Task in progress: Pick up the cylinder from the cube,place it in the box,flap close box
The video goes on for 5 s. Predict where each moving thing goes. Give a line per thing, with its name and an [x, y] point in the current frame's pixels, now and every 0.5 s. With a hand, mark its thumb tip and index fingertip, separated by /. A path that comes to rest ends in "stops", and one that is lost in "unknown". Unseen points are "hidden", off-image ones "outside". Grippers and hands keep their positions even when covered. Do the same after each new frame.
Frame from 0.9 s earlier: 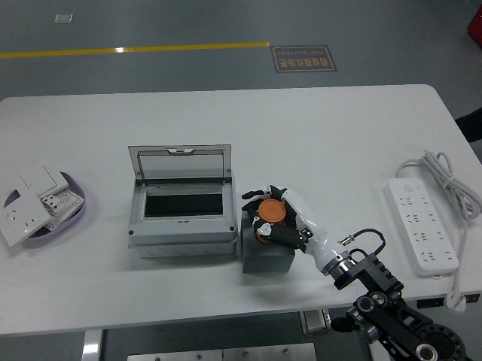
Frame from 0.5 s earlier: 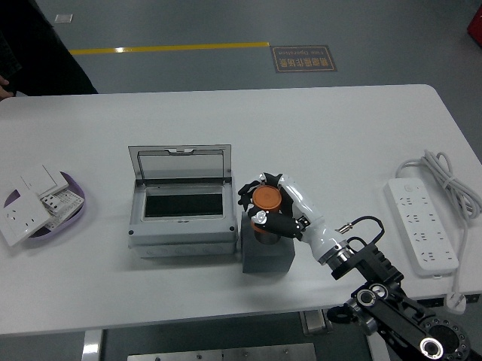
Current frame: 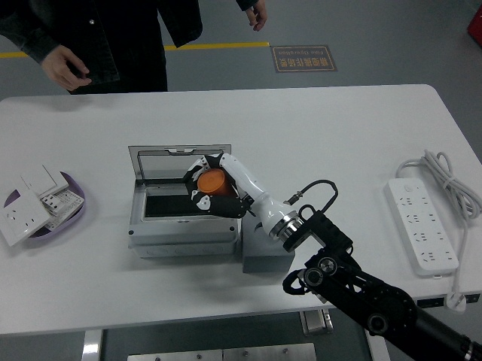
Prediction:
orange cylinder: [216, 191] [204, 197] [199, 200] [192, 204] [189, 206] [193, 208] [200, 210] [197, 212] stops
grey box with transparent flap: [183, 208] [183, 208] [184, 208] [185, 208] [185, 208] [185, 208] [185, 208] [183, 211] [180, 218] stops
white and black robot hand: [192, 195]/[185, 179] [182, 211]/[173, 188] [179, 216]/[162, 190] [165, 221]/[154, 177] [152, 195]/[147, 142] [153, 166]/[155, 114] [172, 162]/[174, 120] [179, 191]/[173, 151] [180, 224]/[172, 184] [195, 206]/[188, 168] [269, 135]/[270, 101]
human hand on the left: [88, 72]/[90, 81] [144, 134]/[121, 168] [159, 147]/[132, 186] [160, 147]/[134, 186] [159, 145]/[134, 182] [158, 145]/[135, 182] [158, 149]/[134, 188] [158, 153]/[131, 191] [160, 150]/[127, 180] [143, 109]/[115, 139] outside
human hand on the right: [252, 24]/[255, 30] [220, 125]/[238, 155] [217, 145]/[234, 180] [218, 145]/[234, 180] [193, 181]/[211, 211] [200, 193]/[212, 216] [231, 160]/[238, 183] [215, 148]/[235, 176] [211, 154]/[230, 176] [232, 139]/[249, 159] outside

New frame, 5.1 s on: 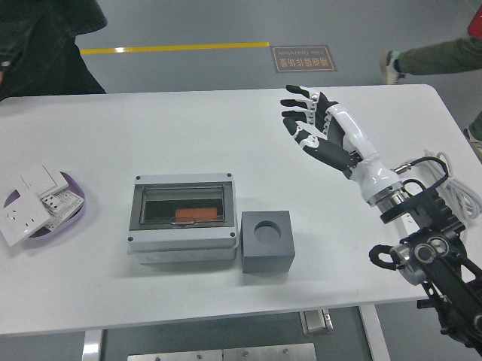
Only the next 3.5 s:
white and black robot hand: [284, 120]/[286, 87] [378, 105]/[383, 86] [407, 117]/[412, 98] [401, 122]/[406, 105] [390, 120]/[394, 105] [394, 114]/[395, 99] [416, 109]/[417, 95] [421, 109]/[420, 97]

